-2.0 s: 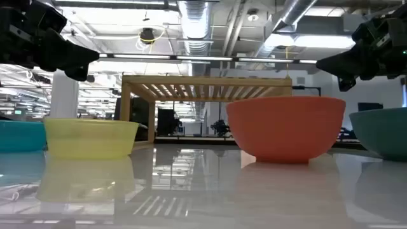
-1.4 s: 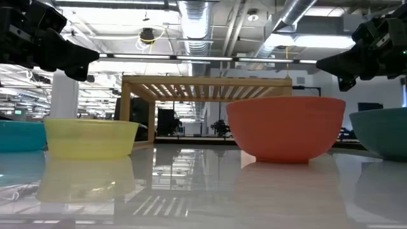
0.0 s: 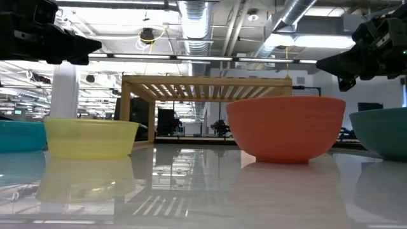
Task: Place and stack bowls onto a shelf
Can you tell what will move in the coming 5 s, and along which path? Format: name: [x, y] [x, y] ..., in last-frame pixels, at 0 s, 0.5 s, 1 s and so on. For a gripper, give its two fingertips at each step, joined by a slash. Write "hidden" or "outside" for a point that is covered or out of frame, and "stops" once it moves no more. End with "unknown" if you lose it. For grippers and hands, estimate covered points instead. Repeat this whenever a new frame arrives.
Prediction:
yellow bowl: [91, 138] [91, 138] [91, 138] [90, 132] [77, 135] [146, 76] [179, 60] [174, 75] stops
robot's left gripper: [98, 46]/[98, 46] [96, 65]/[96, 64] [102, 113]/[95, 108] [104, 128]/[97, 124] [107, 126]/[106, 126] [157, 61]/[157, 61] [176, 55]/[176, 55] [169, 76]/[169, 76] [167, 68]/[172, 66] [178, 26]/[181, 21] [183, 44]/[187, 43]
robot's right gripper: [318, 65]/[317, 67] [318, 36]/[318, 38] [311, 65]/[312, 67] [301, 77]/[305, 82] [299, 74]/[301, 79] [299, 62]/[299, 64] [299, 62]/[299, 64] [300, 69]/[301, 74] [306, 85]/[312, 91] [314, 81]/[322, 82] [326, 107]/[336, 106]

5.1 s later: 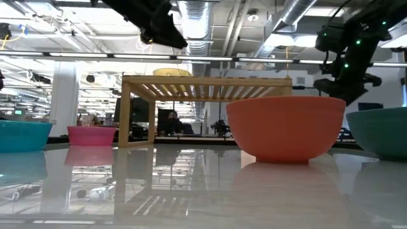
white bowl: hidden hidden hidden hidden [296, 52] [266, 57] [252, 64] [246, 66] [240, 68] stops
robot's left gripper: [183, 48]/[187, 47] [181, 58]/[184, 57] [180, 58]/[182, 58] [178, 60]/[181, 60] [179, 59]/[182, 58] [181, 56]/[184, 55] [181, 56]/[184, 55] [181, 56]/[184, 55] [178, 61]/[180, 61] [177, 63]/[179, 62] [205, 81]/[204, 80]
robot's right gripper: [329, 110]/[339, 108] [326, 121]/[336, 121] [332, 136]/[338, 136] [324, 111]/[325, 111] [311, 59]/[312, 59] [271, 68]/[272, 68] [262, 76]/[263, 77] [257, 69]/[261, 73] [260, 38]/[267, 44] [285, 50]/[291, 57] [305, 68]/[311, 72]

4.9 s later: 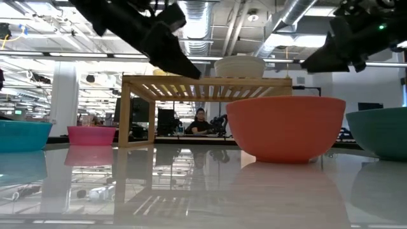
robot's left gripper: [200, 77]/[200, 76] [206, 80]/[205, 79] [181, 69]/[181, 69] [179, 60]/[177, 58] [170, 47]/[170, 41] [219, 64]/[223, 59] [222, 24]/[226, 12] outside [145, 4]/outside [170, 23]/[167, 9] [221, 28]/[221, 13]
robot's right gripper: [302, 64]/[308, 69] [310, 79]/[316, 85] [302, 83]/[310, 87] [301, 80]/[308, 87] [305, 81]/[310, 89] [311, 101]/[316, 106] [300, 87]/[307, 97] [306, 72]/[316, 83] [319, 91]/[332, 100] [351, 106]/[368, 113] [338, 109]/[349, 117]

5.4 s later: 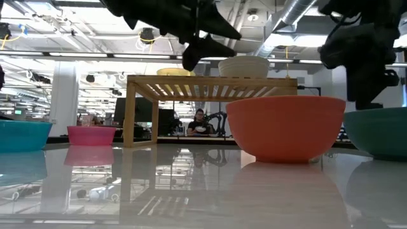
dark green bowl: [383, 134] [383, 134] [383, 134] [383, 134] [377, 133] [369, 133] [364, 132] [333, 98] [282, 40] [256, 30] [248, 51]
orange bowl: [286, 128] [286, 128] [286, 128] [286, 128] [286, 128] [284, 128] [284, 128] [279, 127] [270, 127] [267, 127] [267, 127]
robot's left gripper: [235, 51]/[239, 37] [229, 60]/[234, 47] [203, 56]/[206, 44] [191, 40]/[194, 27] [191, 42]/[194, 30] [189, 41]/[192, 30] [186, 45]/[189, 35] [184, 46]/[188, 35] [169, 30]/[173, 20] [168, 31]/[172, 21] [155, 45]/[161, 35]
robot's right gripper: [349, 99]/[358, 108] [301, 80]/[310, 93] [313, 96]/[325, 106] [374, 107]/[387, 108] [344, 118]/[358, 123] [324, 100]/[335, 104] [356, 129]/[367, 127] [359, 132]/[360, 132] [297, 48]/[298, 48] [257, 39]/[258, 39] [254, 53]/[255, 54]

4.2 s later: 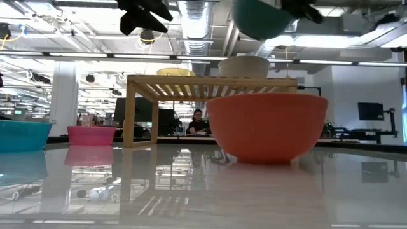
dark green bowl: [261, 17] [253, 38] [244, 60] [246, 63] [246, 63] [245, 63] [244, 60] [244, 55] [244, 52] [245, 57] [245, 61]
robot's left gripper: [168, 30]/[172, 20] [161, 39]/[166, 29] [155, 45]/[160, 35] [155, 45]/[160, 36] [155, 45]/[160, 36] [155, 45]/[160, 37] [155, 46]/[160, 37] [153, 47]/[159, 38] [153, 48]/[159, 40] [143, 51]/[147, 41] [112, 62]/[110, 55]
robot's right gripper: [272, 31]/[272, 31] [256, 55]/[257, 55] [256, 60]/[259, 61] [258, 55]/[267, 58] [259, 58]/[266, 60] [254, 53]/[260, 55] [258, 63]/[261, 63] [257, 57]/[258, 57] [259, 61]/[260, 61] [255, 55]/[265, 59] [279, 27]/[288, 30]

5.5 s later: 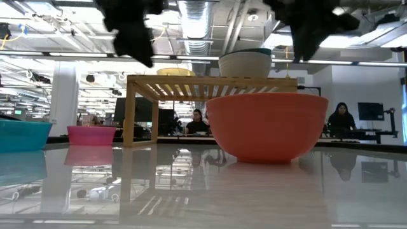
orange bowl: [267, 127] [267, 127] [267, 127] [267, 127] [267, 127] [267, 127] [267, 127] [233, 9] [232, 18] [216, 19] [219, 10]
robot's left gripper: [154, 67]/[154, 57] [183, 88]/[187, 78] [89, 72]/[88, 62] [18, 106]/[17, 101] [2, 133]/outside [16, 119]/[16, 116] [66, 82]/[70, 74] [92, 74]/[99, 65] [108, 70]/[117, 60] [164, 19]/[172, 8] [175, 1]/outside
robot's right gripper: [300, 60]/[307, 63] [311, 83]/[318, 86] [321, 100]/[326, 101] [302, 95]/[307, 98] [292, 94]/[298, 97] [274, 110]/[283, 115] [280, 129]/[284, 130] [245, 26]/[245, 26] [246, 26]/[246, 26] [234, 19]/[235, 19] [240, 5]/[241, 5]

